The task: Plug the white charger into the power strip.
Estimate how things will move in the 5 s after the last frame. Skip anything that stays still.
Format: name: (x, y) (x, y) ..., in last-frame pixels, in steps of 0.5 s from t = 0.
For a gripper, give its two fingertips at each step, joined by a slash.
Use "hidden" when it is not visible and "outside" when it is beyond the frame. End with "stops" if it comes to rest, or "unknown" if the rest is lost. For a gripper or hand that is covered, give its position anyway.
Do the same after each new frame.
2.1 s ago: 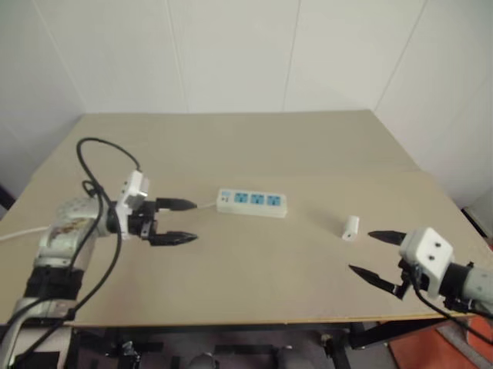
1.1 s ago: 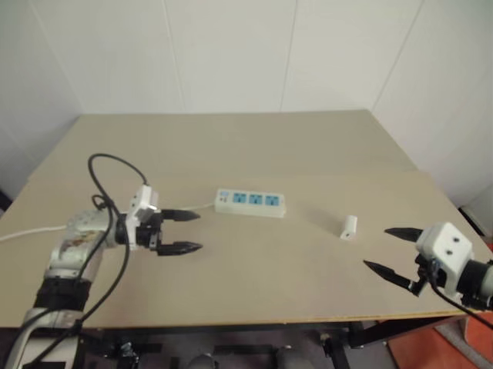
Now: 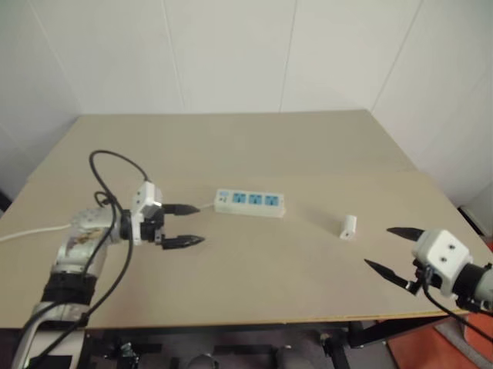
white power strip with blue sockets: (250, 203) (250, 203) (250, 203) (250, 203) (250, 203) (250, 203) (251, 203) (253, 205) (255, 204) (265, 210) (264, 231)
left gripper: (200, 210)/(205, 239) (206, 207)/(210, 235) (206, 209)/(209, 237) (204, 210)/(208, 239) (202, 212)/(206, 240) (199, 206)/(205, 233) (193, 192)/(204, 214) (192, 199)/(205, 217) (204, 215)/(206, 219) (216, 229)/(218, 235) (214, 249)/(218, 262)
right gripper: (386, 229)/(364, 259) (396, 237)/(372, 266) (398, 235)/(373, 265) (399, 231)/(373, 261) (398, 230)/(374, 259) (394, 230)/(371, 260) (387, 226)/(363, 255) (382, 223)/(358, 251) (381, 223)/(356, 251) (378, 228)/(355, 256) (378, 229)/(355, 256)

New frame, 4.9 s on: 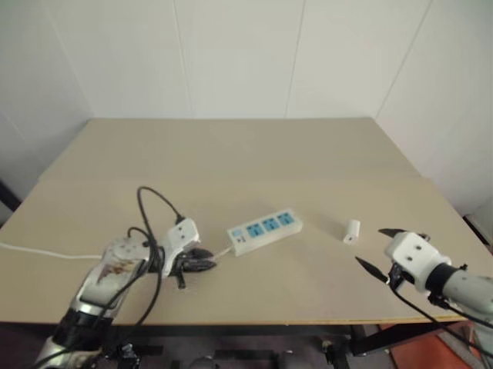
white power strip with blue sockets: (264, 231) (264, 231) (263, 231) (263, 231) (263, 231) (268, 238) (272, 244) stops
white charger: (352, 232) (352, 232) (352, 232) (352, 232) (352, 232) (351, 231) (351, 230) (350, 230) (349, 230) (345, 227) (337, 221)
left gripper: (213, 254)/(217, 264) (217, 228)/(223, 251) (226, 212)/(237, 239) (232, 222)/(243, 248) (238, 224)/(249, 251) (242, 229)/(251, 255) (246, 233)/(252, 260) stops
right gripper: (377, 230)/(355, 257) (380, 228)/(357, 255) (382, 228)/(359, 255) (386, 229)/(362, 256) (387, 233)/(362, 260) (368, 229)/(366, 249) (349, 225)/(369, 239) (336, 227)/(369, 236) (330, 230)/(362, 240) (325, 228)/(353, 238) (322, 219)/(339, 231)

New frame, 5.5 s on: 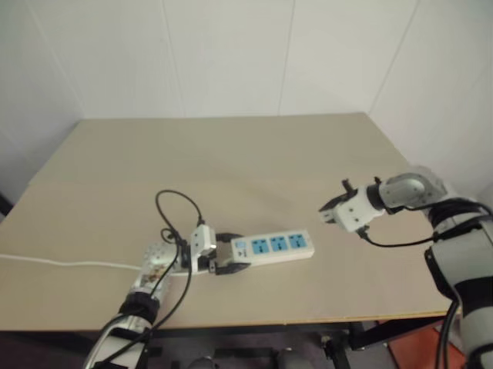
white power strip with blue sockets: (273, 248) (271, 251) (272, 254) stops
white charger: (329, 215) (305, 216) (282, 227) (263, 238) (261, 238) (260, 238) (260, 238) stops
right gripper: (318, 211)/(326, 223) (296, 209)/(297, 222) (276, 217)/(273, 231) (257, 225)/(252, 241) (256, 225)/(251, 241) (255, 225)/(250, 241) (255, 227)/(250, 242) stops

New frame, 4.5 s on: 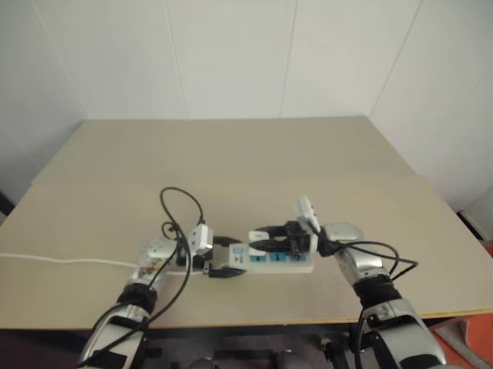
white charger: (258, 243) (258, 241) (259, 240) (270, 235) (262, 236) (261, 240) (259, 244) stops
left gripper: (243, 243)/(246, 271) (243, 243)/(246, 271) (243, 241)/(246, 269) (243, 243)/(246, 271) (244, 244)/(247, 272) (244, 244)/(247, 273) (244, 244)/(247, 274) (241, 246)/(244, 275) (240, 246)/(244, 277) (216, 242)/(216, 276) (177, 236)/(173, 273)
right gripper: (253, 231)/(248, 244) (253, 229)/(248, 243) (254, 227)/(249, 241) (264, 222)/(260, 235) (257, 223)/(252, 237) (256, 228)/(251, 243) (254, 233)/(250, 248) (251, 235)/(248, 252) (253, 235)/(252, 259) (291, 227)/(295, 261) (348, 223)/(355, 261)

